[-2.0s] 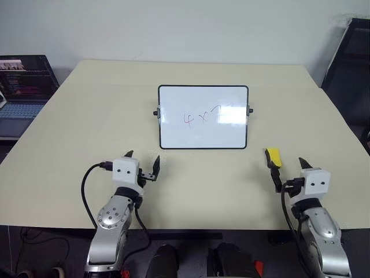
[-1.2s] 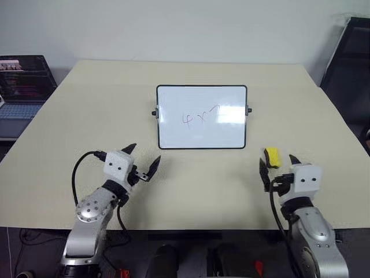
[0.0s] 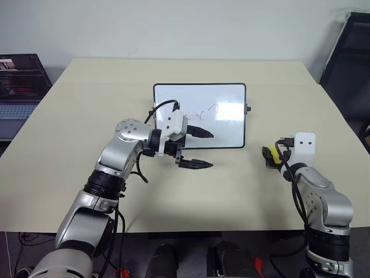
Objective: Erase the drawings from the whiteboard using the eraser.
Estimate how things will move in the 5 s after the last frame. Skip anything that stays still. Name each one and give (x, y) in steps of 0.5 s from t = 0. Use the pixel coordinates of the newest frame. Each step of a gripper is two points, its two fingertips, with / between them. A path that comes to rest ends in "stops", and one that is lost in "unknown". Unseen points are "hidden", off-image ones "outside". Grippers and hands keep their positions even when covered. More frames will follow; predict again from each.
yellow and black eraser: (273, 158) (272, 157) (262, 149) (252, 142) (232, 122) (214, 111) (215, 109) (224, 111) (224, 122) (220, 118) (223, 129)
left gripper: (214, 137)/(213, 165) (209, 139)/(208, 167) (201, 136)/(207, 161) (193, 133)/(206, 155) (182, 127)/(198, 147) (173, 123)/(189, 141) (171, 123)/(187, 140) (172, 123)/(188, 140) (173, 125)/(190, 143) (171, 132)/(187, 149) (171, 133)/(186, 150)
right gripper: (264, 147)/(285, 146) (260, 152)/(278, 149) (252, 147)/(268, 143) (244, 142)/(257, 137) (225, 124)/(237, 118) (210, 113)/(220, 107) (211, 112)/(220, 105) (220, 115)/(227, 106) (220, 127)/(227, 117) (216, 122)/(223, 113) (220, 134)/(226, 124)

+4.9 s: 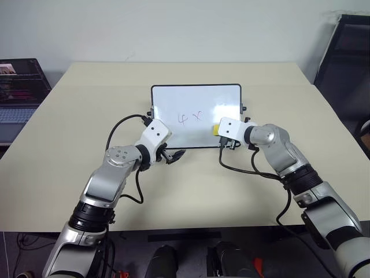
yellow and black eraser: (224, 132) (222, 117) (226, 118) (230, 130) (228, 141) (211, 123) (203, 113) (206, 118) (208, 121) (211, 110) (212, 110)
left gripper: (171, 133)/(186, 150) (172, 133)/(187, 150) (157, 132)/(176, 146) (147, 129)/(169, 139) (146, 125)/(169, 134) (151, 121)/(173, 132) (156, 122)/(178, 133) (160, 125)/(181, 138) (162, 126)/(182, 138) (163, 126)/(183, 138) (159, 126)/(180, 138)
right gripper: (221, 137)/(226, 127) (218, 122)/(225, 112) (220, 122)/(230, 114) (223, 132)/(235, 125) (219, 143)/(233, 136) (205, 126)/(216, 117) (198, 117)/(208, 108) (202, 123)/(210, 113) (204, 125)/(212, 115) (207, 115)/(214, 105) (206, 114)/(216, 105)

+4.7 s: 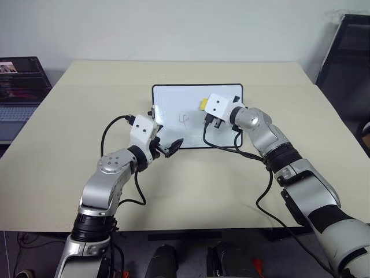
yellow and black eraser: (210, 108) (212, 111) (214, 115) (230, 147) (225, 140) (201, 118) (191, 118) (195, 118) (199, 113) (197, 120) (192, 127)
left gripper: (163, 126)/(183, 138) (157, 127)/(178, 138) (151, 127)/(173, 137) (136, 121)/(160, 128) (139, 126)/(162, 133) (148, 125)/(169, 138) (151, 126)/(171, 140) (156, 126)/(175, 140) (159, 126)/(178, 140) stops
right gripper: (206, 112)/(214, 103) (206, 116)/(217, 106) (206, 119)/(220, 110) (222, 149)/(236, 143) (217, 143)/(230, 135) (196, 121)/(205, 112) (188, 123)/(195, 113) (192, 123)/(198, 113) (196, 118)/(201, 108) (195, 126)/(199, 115) (190, 132)/(193, 121)

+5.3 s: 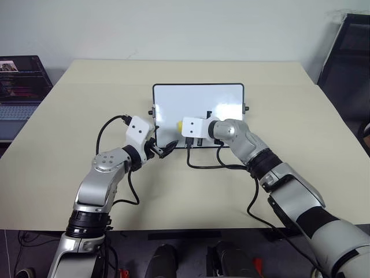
yellow and black eraser: (188, 127) (192, 126) (189, 125) (206, 123) (211, 121) (237, 132) (262, 146) (271, 153) (271, 154) (269, 157) (269, 157)
left gripper: (159, 126)/(179, 140) (159, 126)/(179, 140) (159, 126)/(179, 140) (159, 128)/(178, 142) (158, 129)/(178, 141) (162, 128)/(181, 141) (179, 126)/(195, 143) (205, 139)/(211, 164) (218, 144)/(219, 171) (223, 145)/(222, 173) (180, 131)/(199, 147)
right gripper: (186, 133)/(190, 122) (190, 131)/(194, 120) (186, 130)/(190, 119) (203, 128)/(209, 118) (206, 125)/(216, 116) (230, 135)/(243, 129) (255, 147)/(268, 144) (265, 153)/(279, 150) (264, 152)/(278, 150) (262, 153)/(277, 151) (247, 140)/(273, 134)

